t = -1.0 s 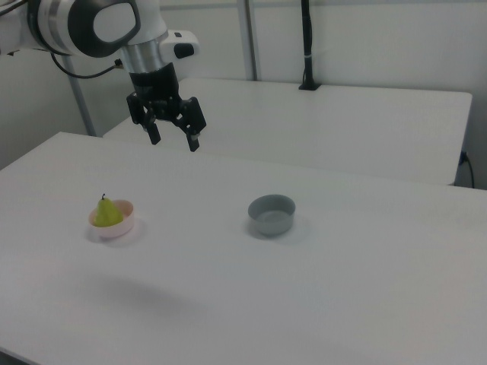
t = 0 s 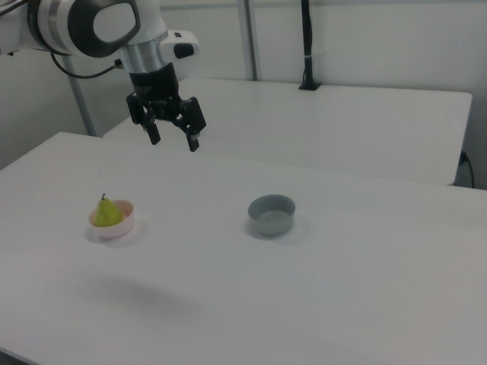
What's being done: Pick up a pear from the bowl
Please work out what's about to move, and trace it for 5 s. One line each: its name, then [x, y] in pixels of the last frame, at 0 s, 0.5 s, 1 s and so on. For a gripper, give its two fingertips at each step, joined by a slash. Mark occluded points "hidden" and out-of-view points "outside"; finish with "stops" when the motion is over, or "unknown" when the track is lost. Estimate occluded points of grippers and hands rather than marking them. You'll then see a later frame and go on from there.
green pear: [108, 214] [108, 214] [108, 214] [108, 214] [108, 214] [108, 214] [108, 214] [108, 214] [108, 214] [109, 205] [111, 193]
gripper: [194, 149]/[159, 143] [195, 149]/[157, 146] [177, 142]/[138, 143] [136, 143]/[102, 140] [123, 168]/[94, 164] [118, 195]/[89, 193] [118, 211]/[89, 209] [119, 214]/[94, 211] [116, 215]/[98, 214] [117, 212]/[99, 211] [119, 195]/[101, 193]

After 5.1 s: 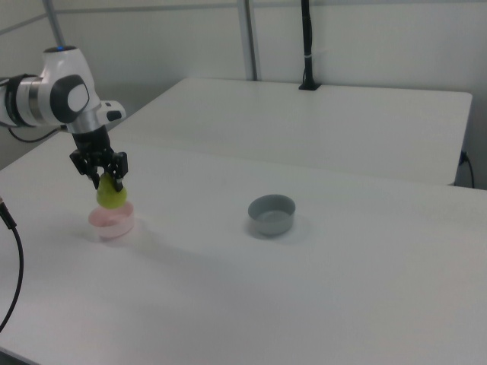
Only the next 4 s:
green pear: [111, 192] [125, 164] [163, 161] [198, 182] [218, 212] [239, 242] [246, 252] stops
gripper: [119, 191]/[101, 190] [128, 161]/[108, 160] [175, 154]/[153, 153] [212, 173]/[189, 172] [238, 210]/[217, 207] [254, 248]/[233, 243] [262, 249]/[231, 241] [247, 202]/[211, 196] [186, 156]/[148, 148]

